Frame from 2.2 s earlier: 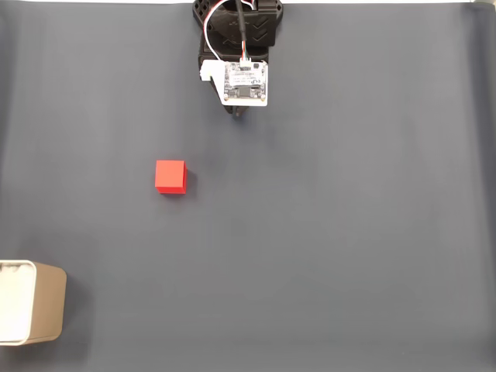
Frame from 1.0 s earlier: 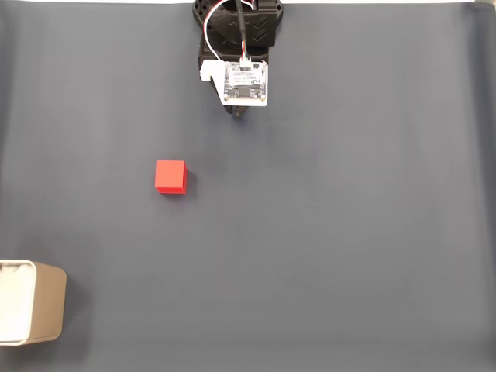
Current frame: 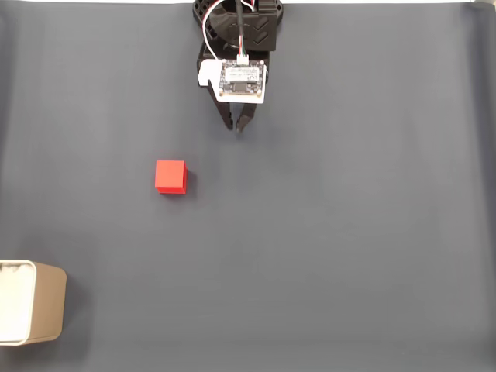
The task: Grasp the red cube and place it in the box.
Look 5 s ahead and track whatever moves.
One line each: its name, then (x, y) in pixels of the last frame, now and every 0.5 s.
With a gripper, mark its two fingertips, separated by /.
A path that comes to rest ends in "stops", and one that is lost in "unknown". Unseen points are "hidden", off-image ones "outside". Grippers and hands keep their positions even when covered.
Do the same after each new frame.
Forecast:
black robot gripper: (231, 129)/(239, 132) (231, 139)/(240, 140) (217, 127)/(227, 129) (194, 118)/(213, 124) (168, 119)/(204, 128) (154, 135)/(212, 145) (151, 146)/(221, 156) (145, 153)/(219, 164) (147, 160)/(221, 172) (151, 167)/(224, 178) (153, 172)/(226, 183)

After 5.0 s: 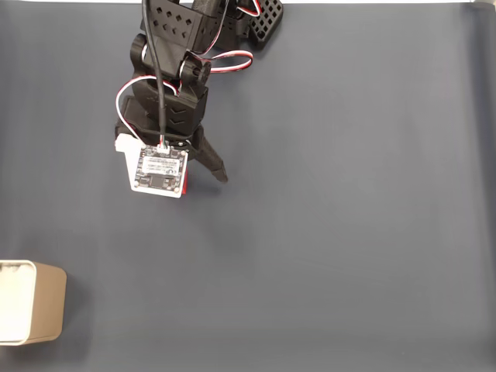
red cube: (171, 177) (171, 177) hidden hidden hidden hidden (164, 165) (123, 184) (81, 231) (41, 270) (16, 282)
black robot gripper: (153, 172)/(226, 183) (153, 174)/(227, 184) (158, 176)/(232, 186) (160, 177)/(215, 185) (162, 177)/(192, 184) (161, 176)/(193, 183) (147, 173)/(183, 182) (103, 193)/(143, 209) (58, 235)/(93, 257) (19, 269)/(48, 296) (7, 275)/(19, 300)

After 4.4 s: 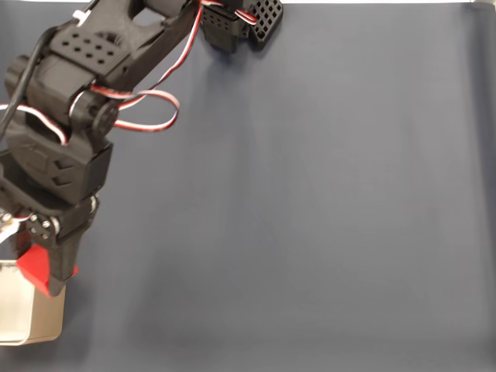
red cube: (47, 268) (21, 279) (0, 289) (0, 290) (1, 295) (3, 302) (12, 298) stops
black robot gripper: (22, 268)/(53, 295) (10, 274)/(25, 300) (0, 279)/(1, 303) (0, 278)/(0, 303) (0, 277)/(0, 310) (0, 277)/(0, 322) (0, 277)/(5, 349) (0, 277)/(5, 349) (37, 278)/(45, 326) (75, 279)/(85, 303) (135, 257)/(146, 264)

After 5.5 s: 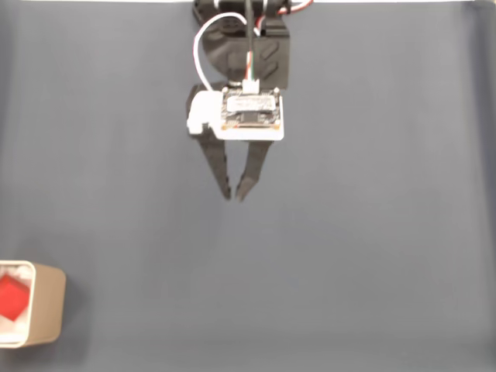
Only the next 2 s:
black robot gripper: (229, 199)/(239, 201) (233, 164)/(242, 166) (232, 148)/(240, 150) (229, 129)/(235, 132) (231, 116)/(238, 119)

